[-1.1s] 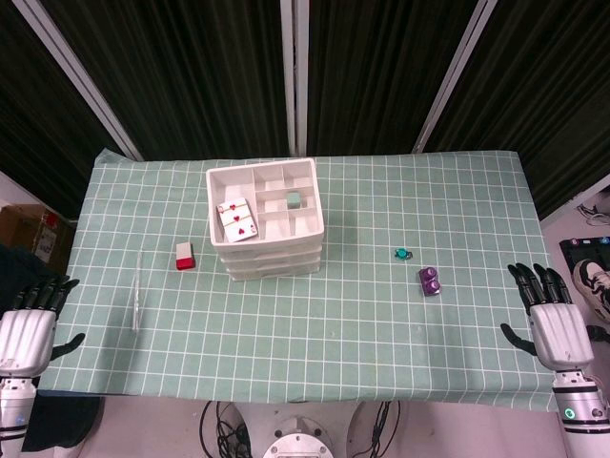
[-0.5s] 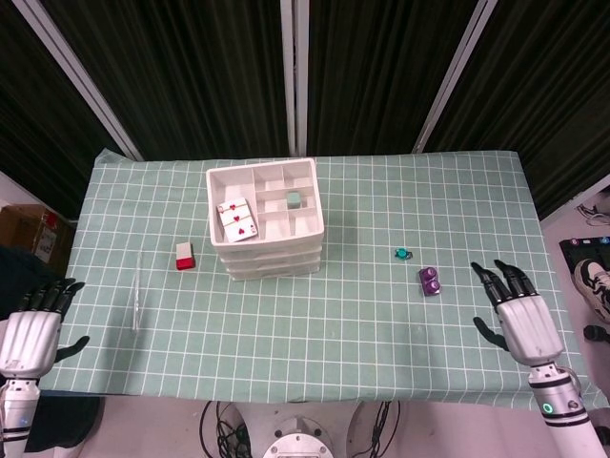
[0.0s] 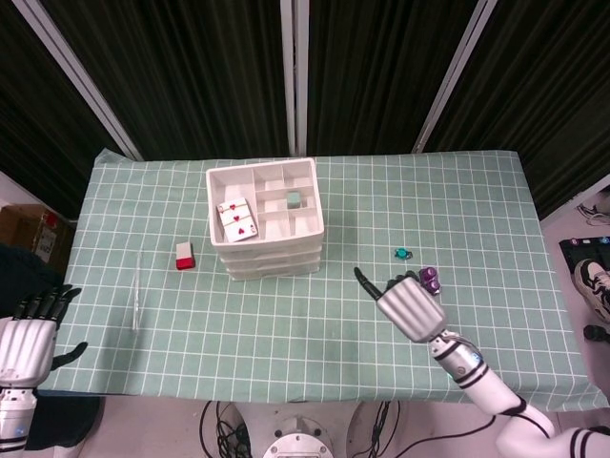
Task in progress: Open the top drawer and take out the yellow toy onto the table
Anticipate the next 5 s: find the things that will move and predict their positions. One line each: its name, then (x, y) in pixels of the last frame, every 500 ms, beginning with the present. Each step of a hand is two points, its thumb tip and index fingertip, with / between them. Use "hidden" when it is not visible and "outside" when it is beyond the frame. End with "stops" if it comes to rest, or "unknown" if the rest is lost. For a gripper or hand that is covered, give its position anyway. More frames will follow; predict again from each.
white plastic drawer cabinet: (266, 218) (266, 218) (267, 217) (270, 215) (275, 214) (276, 215) (275, 215) (275, 215) (277, 216) stops
clear plastic drawer: (270, 242) (270, 242) (270, 241) (276, 239) (284, 242) (288, 250) (289, 253) (289, 253) (294, 259) (306, 276) (306, 276)
round yellow toy: hidden hidden hidden hidden hidden hidden (315, 236) (315, 236) (321, 243) (335, 261) (335, 261)
left robot hand: (86, 344)/(80, 290) (79, 345)/(71, 292) (76, 345)/(66, 292) (74, 346)/(63, 293) (74, 346)/(63, 293) (75, 346)/(64, 293) (76, 346)/(66, 293) stops
right robot hand: (390, 292)/(356, 269) (311, 280)/(290, 263) (300, 270)/(283, 254) (301, 264)/(291, 248) (305, 266)/(302, 251) (312, 280)/(300, 264) (326, 287)/(297, 263) (339, 274)/(312, 246) (349, 277)/(328, 252) (365, 297)/(349, 269) (349, 277)/(328, 246)

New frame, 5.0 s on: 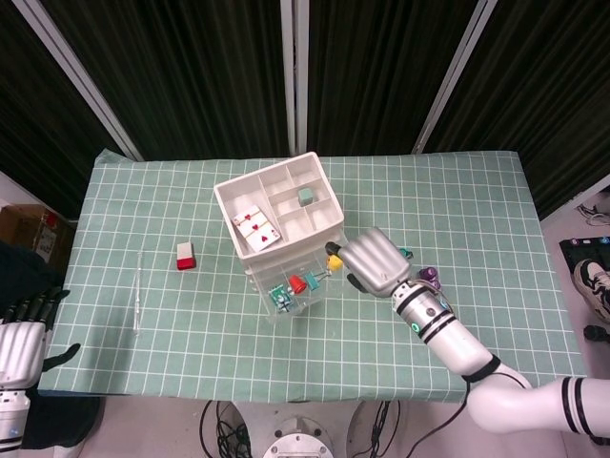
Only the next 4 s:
round yellow toy: (335, 261) hidden hidden (323, 267) (314, 320) hidden hidden (297, 347) (297, 347)
left robot hand: (79, 345)/(70, 292) (77, 347)/(67, 295) (77, 347)/(66, 295) (74, 347)/(62, 295) (77, 346)/(67, 293) (76, 348)/(65, 295) (77, 348)/(66, 295) (83, 344)/(73, 291) (93, 340)/(86, 287)
right robot hand: (349, 277)/(328, 246) (334, 268)/(316, 243) (330, 266)/(316, 245) (323, 271)/(309, 248) (318, 323)/(298, 307) (311, 343)/(291, 334) (307, 349)/(284, 337) (366, 334)/(340, 306) (473, 321)/(466, 268)

